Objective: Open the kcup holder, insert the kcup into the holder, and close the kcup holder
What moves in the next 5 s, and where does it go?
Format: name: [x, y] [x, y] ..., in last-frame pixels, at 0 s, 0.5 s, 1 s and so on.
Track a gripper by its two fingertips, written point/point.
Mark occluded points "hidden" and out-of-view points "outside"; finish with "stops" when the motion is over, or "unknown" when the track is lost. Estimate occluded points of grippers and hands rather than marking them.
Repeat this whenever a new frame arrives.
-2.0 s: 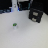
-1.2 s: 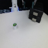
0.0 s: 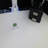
black k-cup holder drawer with silver handle: [36, 13] [36, 13] [36, 13] [36, 13] [36, 13] [36, 14] [36, 14] [35, 15] [35, 16] [35, 17] [35, 17]
robot gripper with teal finger pads: [32, 6]/[39, 8] [33, 8]/[39, 11] [33, 11]/[39, 13] [33, 13]/[39, 15] [33, 15]/[38, 17] [32, 15]/[38, 17] [32, 17]/[37, 18] [32, 18]/[37, 20] [31, 20]/[36, 22] [31, 21]/[36, 23] [31, 22]/[36, 24]

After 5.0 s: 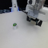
robot gripper with teal finger pads: [31, 22]/[36, 24] [30, 21]/[37, 24] [28, 19]/[35, 24] [26, 18]/[31, 23] [23, 16]/[26, 23] [20, 17]/[22, 24] [18, 19]/[19, 26] [15, 21]/[15, 28] [14, 23]/[14, 30] [14, 25]/[14, 30] [15, 25]/[15, 28]

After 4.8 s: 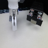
white k-cup with green lid: hidden hidden [17, 20] [22, 14] [27, 10] [30, 10] [34, 10] [36, 10] [37, 11] [36, 12] [36, 12]
robot gripper with teal finger pads: [15, 26]/[15, 29] [15, 25]/[16, 28] [17, 20]/[17, 23] [21, 14]/[22, 16] [26, 10]/[28, 11] [29, 10]/[32, 11] [32, 10]/[36, 11] [34, 10]/[38, 11] [34, 11]/[38, 12] [34, 12]/[38, 13] [34, 12]/[38, 13]

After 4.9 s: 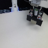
white k-cup with green lid: [36, 12] [36, 13] [36, 14] [36, 14] [35, 14] [35, 15] [35, 15] [35, 15] hidden hidden hidden
black k-cup holder drawer with silver handle: [35, 17] [35, 17] [35, 17] [35, 17] [35, 17] [35, 17] [35, 17] [35, 17] [35, 17] [35, 16] [36, 16]
robot gripper with teal finger pads: [34, 12]/[38, 13] [34, 13]/[38, 14] [34, 13]/[38, 15] [34, 13]/[38, 15] [33, 12]/[40, 14] [32, 13]/[40, 15] [30, 16]/[38, 19] [31, 20]/[39, 22] [31, 22]/[38, 22] [32, 22]/[38, 21] [33, 21]/[38, 20]

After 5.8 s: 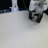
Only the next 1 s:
black k-cup holder drawer with silver handle: [36, 14] [36, 13] [36, 13]
robot gripper with teal finger pads: [34, 18]/[39, 17] [35, 16]/[39, 15] [38, 11]/[42, 10]

